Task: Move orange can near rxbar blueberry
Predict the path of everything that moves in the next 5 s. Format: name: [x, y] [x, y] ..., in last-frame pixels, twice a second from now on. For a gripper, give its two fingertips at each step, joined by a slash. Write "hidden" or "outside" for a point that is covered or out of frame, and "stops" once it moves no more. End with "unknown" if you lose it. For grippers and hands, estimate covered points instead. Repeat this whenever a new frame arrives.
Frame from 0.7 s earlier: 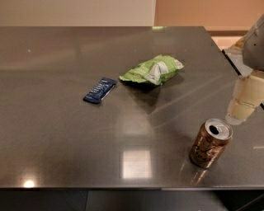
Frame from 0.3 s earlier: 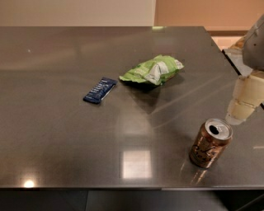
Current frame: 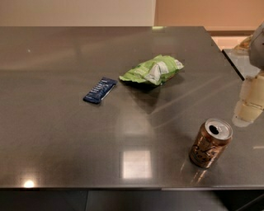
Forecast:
orange soda can: [211, 143] [211, 143] [211, 143] [211, 143] [211, 143] [211, 143] [211, 143] [209, 140] [207, 136] [188, 123] [165, 109]
robot gripper: [233, 51]/[239, 124] [239, 61]/[252, 140] [236, 76]/[257, 158] [221, 86]/[244, 167] [213, 93]/[236, 171] [208, 99]/[228, 171] [203, 105]/[221, 171] [201, 110]/[214, 159] [200, 115]/[207, 146] [181, 101]/[188, 130] [159, 88]/[163, 116]

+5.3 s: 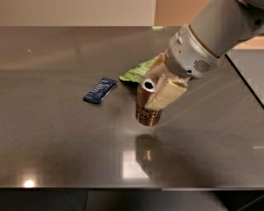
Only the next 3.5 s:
orange soda can: [149, 101] [137, 93] [128, 87] [125, 88] [123, 88] [121, 88] stops
robot gripper: [144, 80]/[147, 108] [131, 72]/[134, 98] [123, 67]/[125, 91] [119, 69]/[122, 93] [117, 69]/[120, 93] [115, 69]/[118, 92] [115, 63]/[122, 98] [115, 56]/[126, 104]

